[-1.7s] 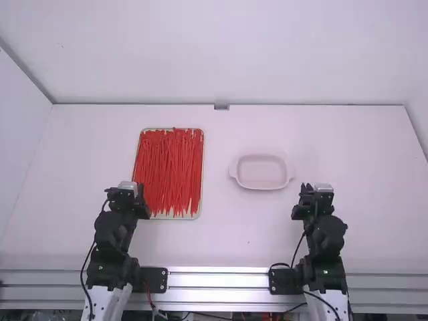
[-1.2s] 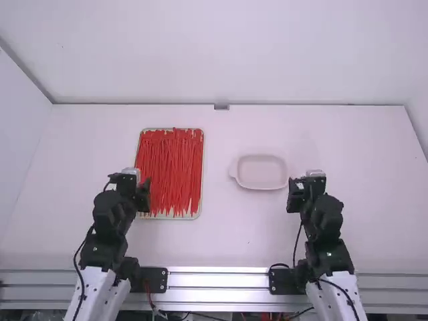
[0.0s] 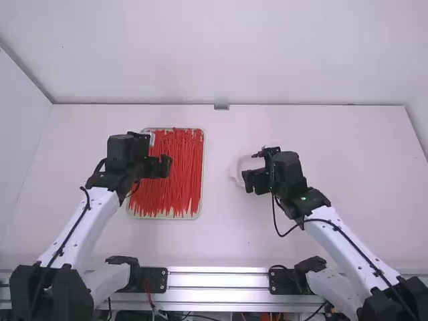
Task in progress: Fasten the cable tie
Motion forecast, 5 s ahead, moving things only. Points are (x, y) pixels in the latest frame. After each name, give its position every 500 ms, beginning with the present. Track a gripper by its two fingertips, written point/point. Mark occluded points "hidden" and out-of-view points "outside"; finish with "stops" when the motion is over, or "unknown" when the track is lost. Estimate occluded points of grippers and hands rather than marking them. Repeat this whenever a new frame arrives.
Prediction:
robot's left gripper: (146, 159)/(172, 160) (141, 133)/(169, 135) (145, 123)/(172, 121) (150, 132)/(175, 129) (155, 128)/(167, 126) (156, 135)/(164, 134) (155, 137)/(164, 136) (155, 141)/(165, 140) (155, 137)/(164, 136) (155, 136)/(165, 135) (151, 134)/(166, 133)
robot's right gripper: (242, 173)/(268, 167) (242, 179)/(269, 171) (246, 185)/(274, 176) (243, 186)/(270, 178) stops

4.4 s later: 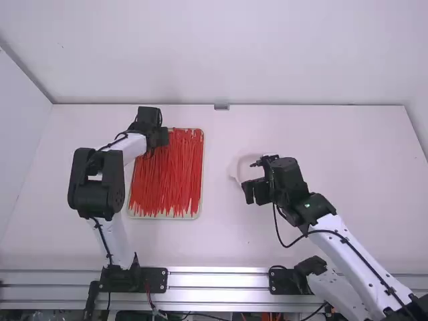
robot's left gripper: (155, 136)/(165, 135) (153, 137)/(165, 136) (147, 127)/(168, 125) (153, 133)/(171, 131) (158, 139)/(167, 138) (157, 138)/(166, 137) (158, 141)/(165, 140) stops

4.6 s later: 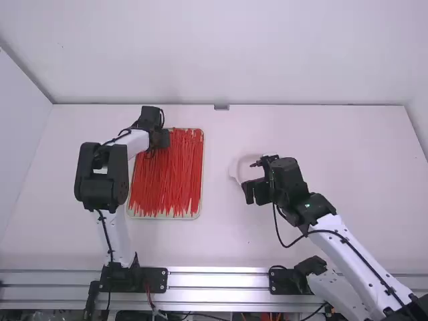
red cable tie: (152, 171) (152, 171) (152, 171) (152, 171) (152, 171) (152, 171) (152, 171) (152, 171) (152, 171) (154, 170) (154, 162)
robot's left gripper: (158, 140)/(162, 140) (158, 141)/(163, 140) (159, 141)/(162, 141) (160, 141)/(161, 141) (159, 142)/(162, 142) (159, 142)/(162, 142) (159, 142)/(162, 142) (160, 143)/(163, 143) (161, 143)/(162, 143) (161, 142)/(162, 142) (155, 114)/(156, 114)

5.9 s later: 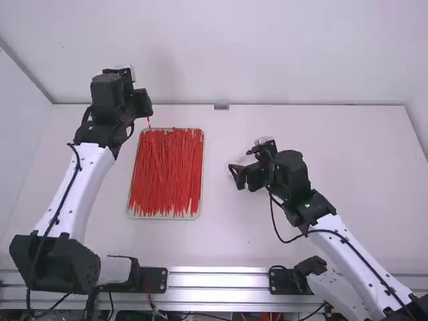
red cable tie: (154, 146) (167, 146) (189, 151) (204, 153) (209, 151) (218, 150) (228, 148) (240, 147) (242, 151) (233, 156) (228, 156)
robot's left gripper: (144, 93)/(145, 93) (164, 101)/(166, 101) (189, 103)/(190, 103) (211, 113)/(212, 113) (213, 108)/(214, 108) (221, 111)/(221, 112) (216, 109)/(224, 114) (198, 95)/(212, 116) (208, 100)/(208, 133) (219, 113)/(214, 140) (227, 126)/(224, 137)
robot's right gripper: (229, 165)/(254, 154) (220, 157)/(243, 143) (217, 144)/(240, 128) (202, 142)/(223, 127) (203, 141)/(221, 128) (211, 135)/(214, 133) (218, 131)/(218, 131) (240, 126)/(240, 126) (235, 137)/(235, 137) (223, 146)/(223, 146) (223, 143)/(223, 143)

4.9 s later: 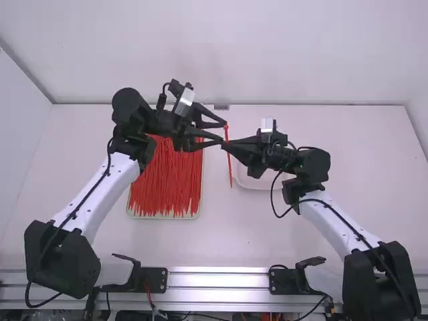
red cable tie: (229, 156) (228, 156) (227, 152) (223, 146) (215, 137) (217, 132) (217, 134) (216, 134) (216, 134) (215, 134) (218, 131)
robot's left gripper: (227, 125)/(223, 140) (231, 131)/(230, 138) (231, 131)/(231, 131) (219, 119)/(219, 119) (214, 102)/(214, 102) (219, 101)/(219, 101) (218, 99)/(218, 99) (217, 100)/(217, 100) (217, 102)/(217, 102) (216, 102)/(216, 102) (215, 99)/(214, 106)
robot's right gripper: (223, 144)/(223, 144) (221, 143)/(221, 143) (222, 142)/(222, 142) (218, 163)/(222, 134) (217, 172)/(219, 141) (208, 184)/(207, 152) (207, 173)/(207, 164) (211, 169)/(211, 162) (210, 169)/(211, 163) (211, 166)/(211, 165) (213, 164)/(213, 164)

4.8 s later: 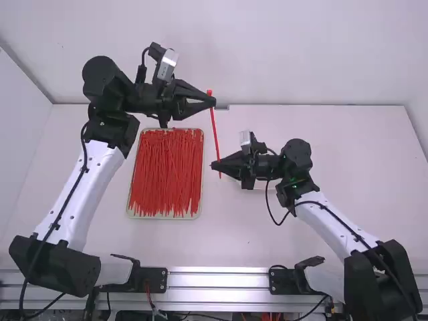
red cable tie: (215, 134) (223, 128) (249, 111) (280, 105) (284, 99) (271, 92) (259, 100) (252, 106) (247, 110) (237, 109) (228, 109)
robot's left gripper: (215, 102)/(215, 102) (217, 89)/(211, 117) (215, 87)/(212, 114) (207, 79)/(215, 102) (205, 75)/(215, 97) (199, 70)/(214, 89) (196, 67)/(213, 83) (206, 69)/(220, 85) (213, 70)/(227, 86) (220, 69)/(232, 82) (225, 73)/(226, 74)
robot's right gripper: (212, 164)/(212, 164) (217, 160)/(217, 160) (238, 143)/(238, 143) (267, 129)/(267, 129) (269, 128)/(269, 128) (261, 122)/(261, 122) (259, 130)/(259, 130) (253, 137)/(253, 137) (253, 137)/(253, 137) (239, 135)/(239, 135) (235, 137)/(235, 137)

